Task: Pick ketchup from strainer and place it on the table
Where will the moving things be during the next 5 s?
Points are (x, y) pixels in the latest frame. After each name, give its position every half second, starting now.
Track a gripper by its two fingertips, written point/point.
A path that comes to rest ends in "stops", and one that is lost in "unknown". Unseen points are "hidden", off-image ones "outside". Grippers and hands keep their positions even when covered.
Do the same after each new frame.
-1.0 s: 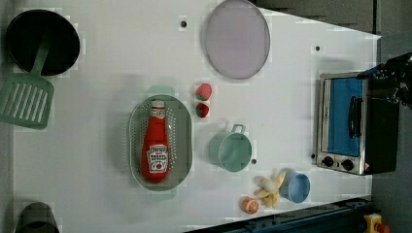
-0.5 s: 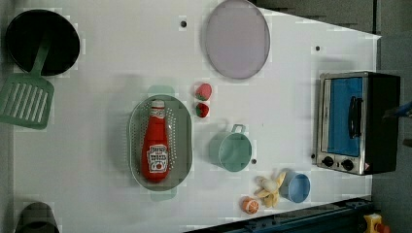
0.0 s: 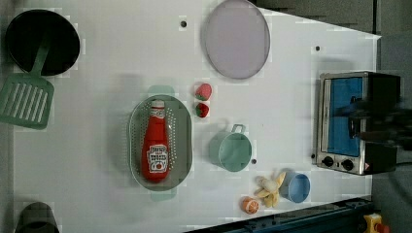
red ketchup bottle: (156, 145) (156, 145) (156, 145) (156, 145) (156, 145) (154, 144) (153, 143) (158, 145) (191, 136) (252, 93) (317, 77)
black robot gripper: (334, 113)/(357, 136) (229, 149)/(235, 152) (185, 160)/(192, 165) (152, 168)/(160, 173) (144, 165)/(161, 168) (140, 155)/(161, 156) (141, 154)/(159, 156) (144, 159)/(163, 162) (176, 149)/(195, 155) (241, 99)/(258, 108) (309, 75)/(324, 92)

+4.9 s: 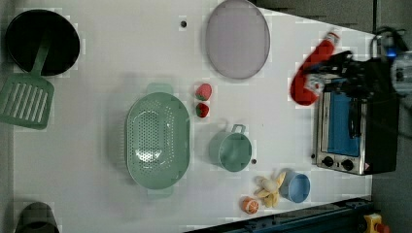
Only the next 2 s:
red ketchup bottle: (313, 71) (327, 96) (289, 111) (264, 121) (263, 122)
black robot gripper: (305, 70)/(320, 86) (323, 92)/(336, 108) (283, 108)/(298, 123) (259, 117)/(274, 134) (281, 106)/(297, 125)

